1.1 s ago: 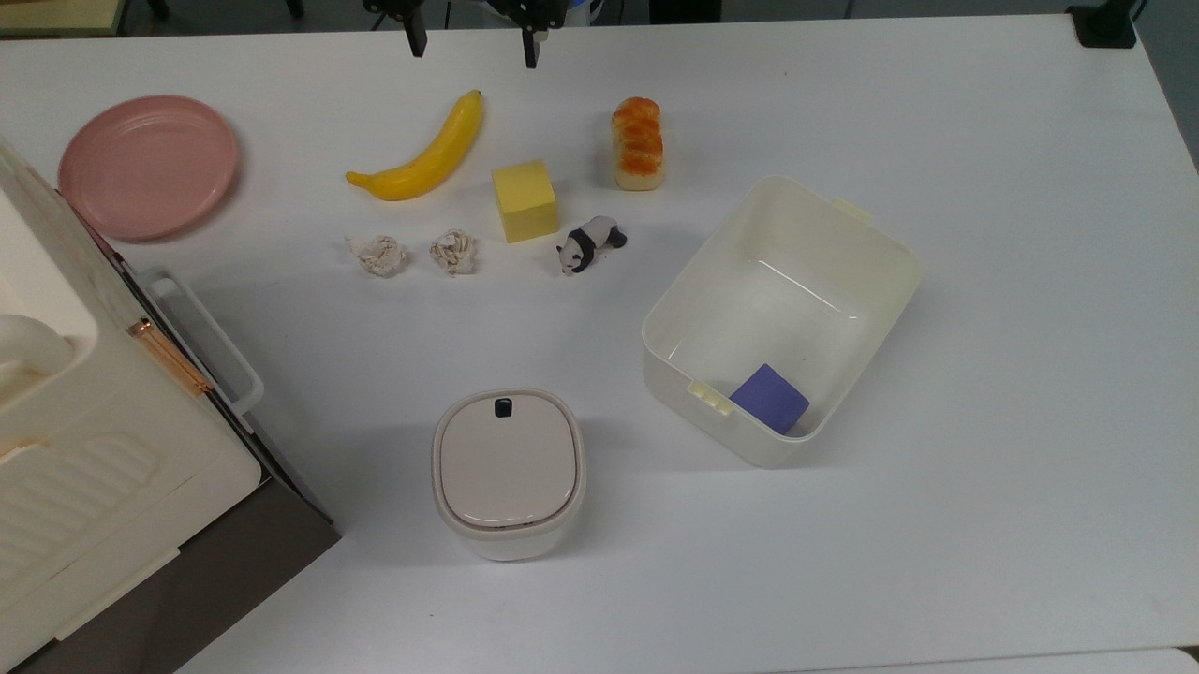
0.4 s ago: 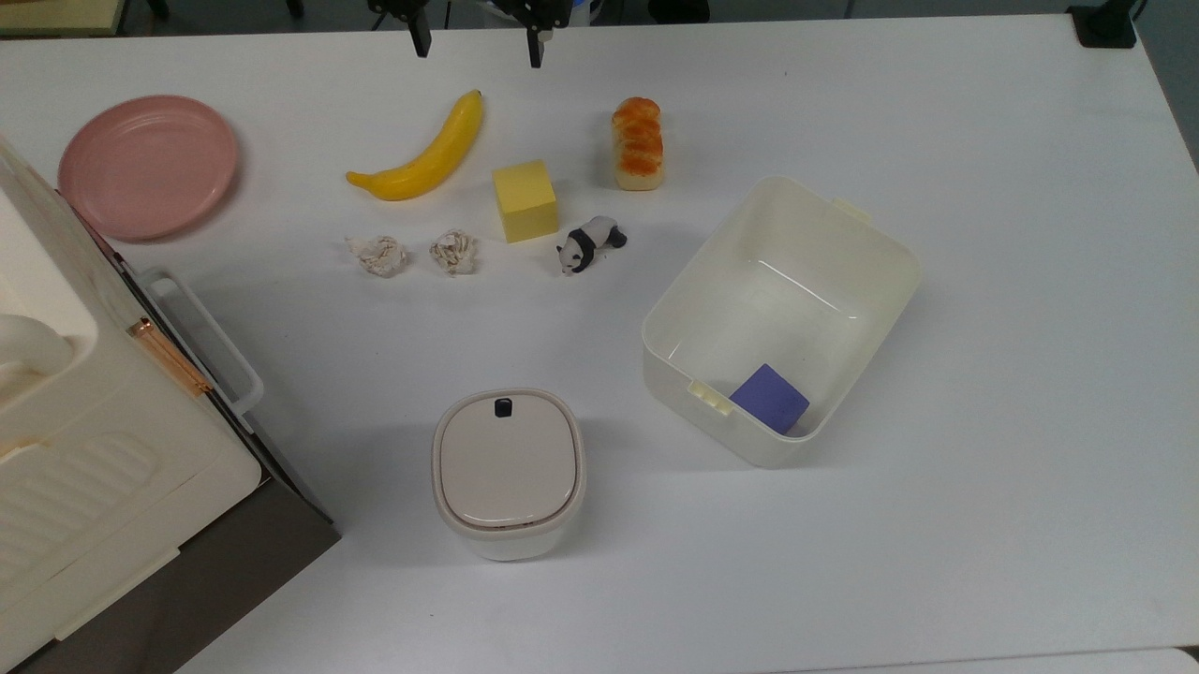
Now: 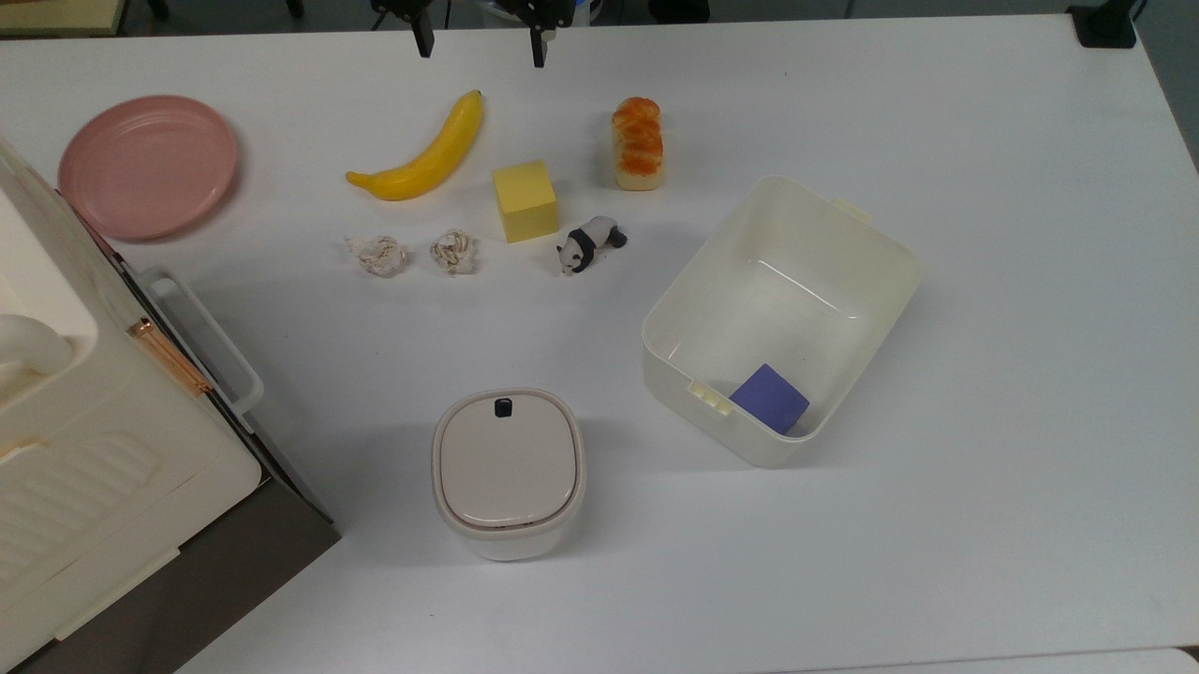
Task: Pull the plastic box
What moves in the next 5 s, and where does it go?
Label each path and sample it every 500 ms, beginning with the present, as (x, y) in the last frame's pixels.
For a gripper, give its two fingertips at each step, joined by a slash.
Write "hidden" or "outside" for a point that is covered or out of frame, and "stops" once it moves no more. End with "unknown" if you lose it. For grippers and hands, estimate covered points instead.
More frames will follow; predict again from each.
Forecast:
translucent white plastic box: (781, 320) (781, 320) (781, 320) (781, 320) (781, 320) (781, 320) (780, 320) (761, 307) (707, 286) (693, 279) (693, 279)
blue cube: (768, 401) (768, 401) (768, 401) (768, 401) (768, 401) (768, 401) (768, 400) (761, 382) (705, 361) (691, 356) (691, 356)
gripper: (432, 51)/(535, 60) (447, 62)/(550, 67) (501, 110)/(604, 102) (664, 213)/(742, 167) (728, 284)/(783, 227) (719, 311)/(762, 253) (704, 312)/(738, 251) (671, 276)/(709, 216) (615, 268)/(657, 211) (608, 248)/(659, 197) (620, 143)/(724, 151)

